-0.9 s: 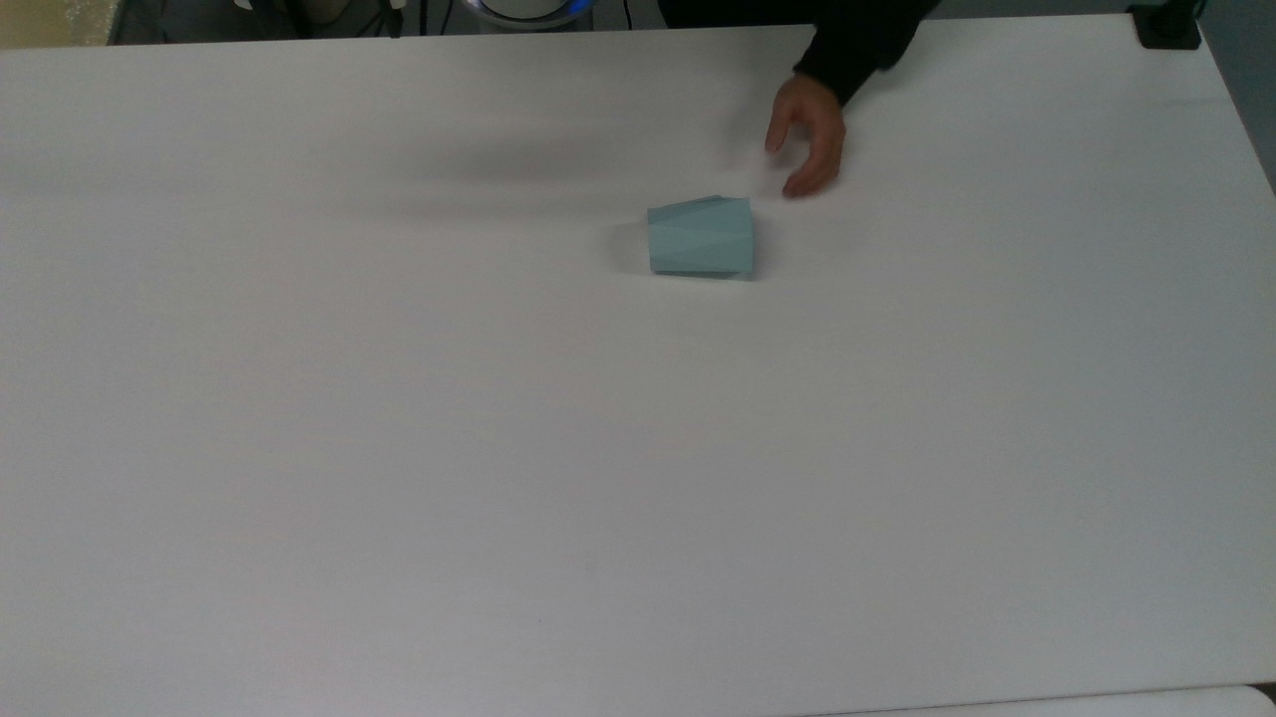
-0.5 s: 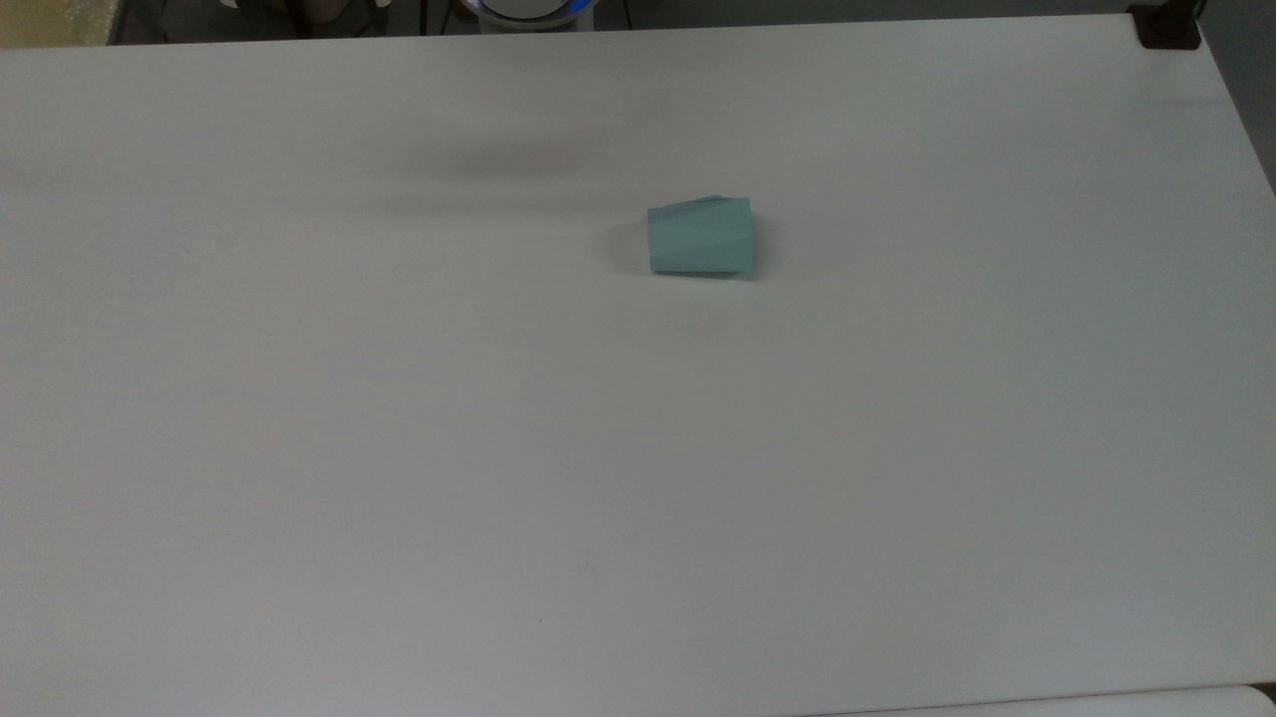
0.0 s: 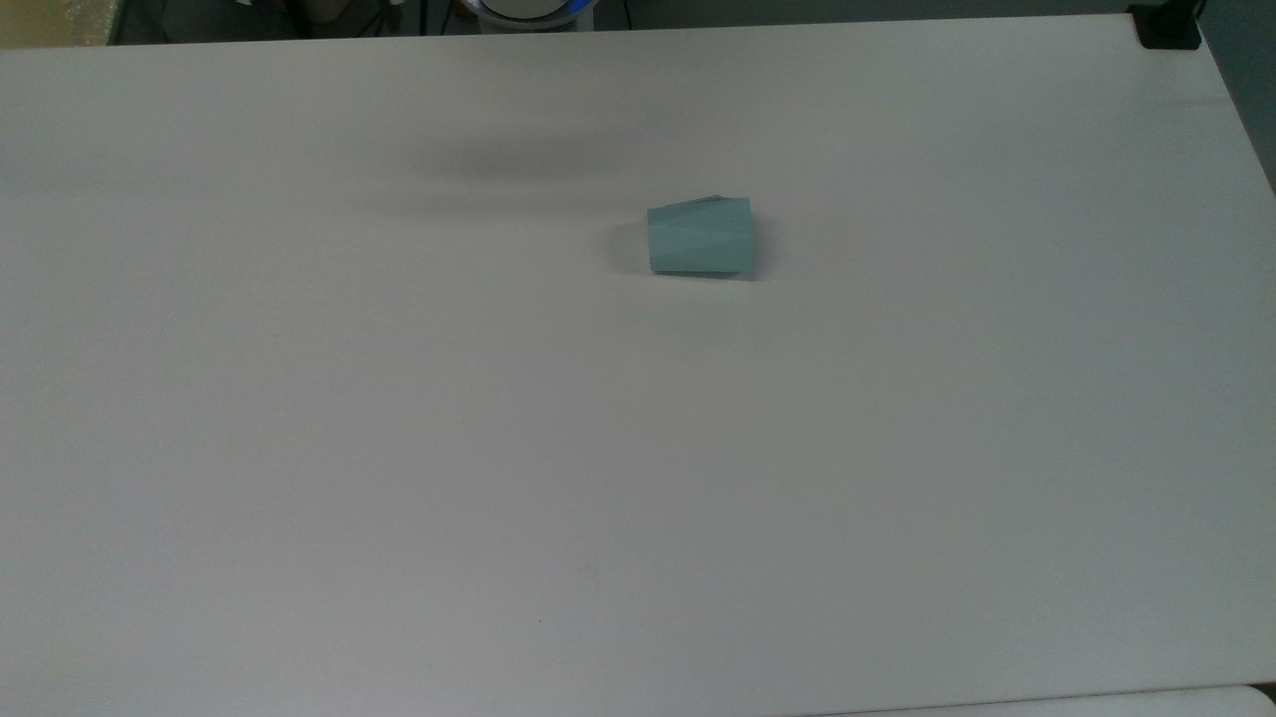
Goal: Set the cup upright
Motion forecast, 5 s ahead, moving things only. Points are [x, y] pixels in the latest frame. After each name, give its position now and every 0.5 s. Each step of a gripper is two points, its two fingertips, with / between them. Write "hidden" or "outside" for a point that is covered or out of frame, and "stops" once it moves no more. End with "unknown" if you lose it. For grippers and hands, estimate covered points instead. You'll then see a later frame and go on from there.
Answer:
black robot gripper: outside outside [650, 70]/[757, 101] [728, 122]/[810, 164] [742, 147]/[800, 195] [744, 176]/[791, 218] [716, 202]/[758, 244] [697, 216]/[732, 251] [694, 220]/[706, 234] stops

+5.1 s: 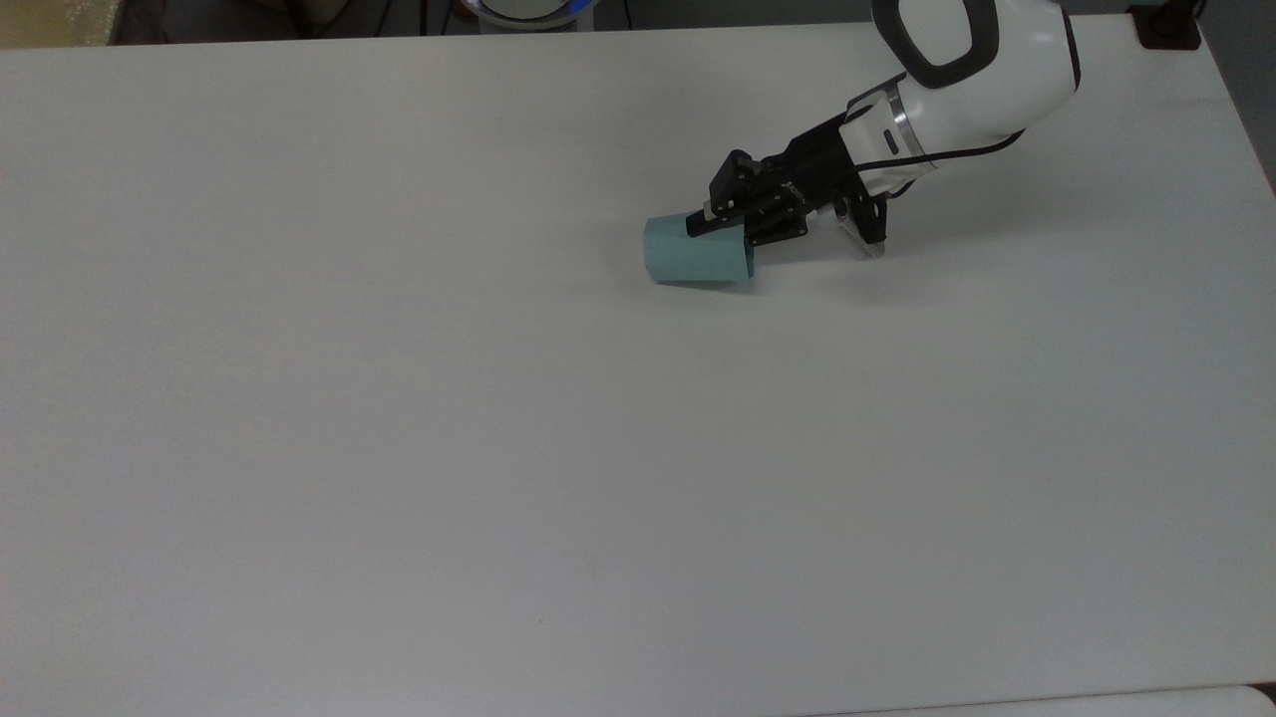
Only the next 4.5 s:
teal faceted cup: [700, 247] [712, 232] [705, 213] [642, 187] [531, 193] [517, 228] [516, 251] stops
black robot gripper: [690, 231]/[698, 239] [695, 210]/[703, 218] [676, 195]/[686, 201] [589, 179]/[600, 183] [481, 185]/[491, 189] [471, 218]/[481, 224] [472, 241]/[482, 247] [449, 220]/[500, 238] [403, 133]/[506, 153] [367, 46]/[490, 54]

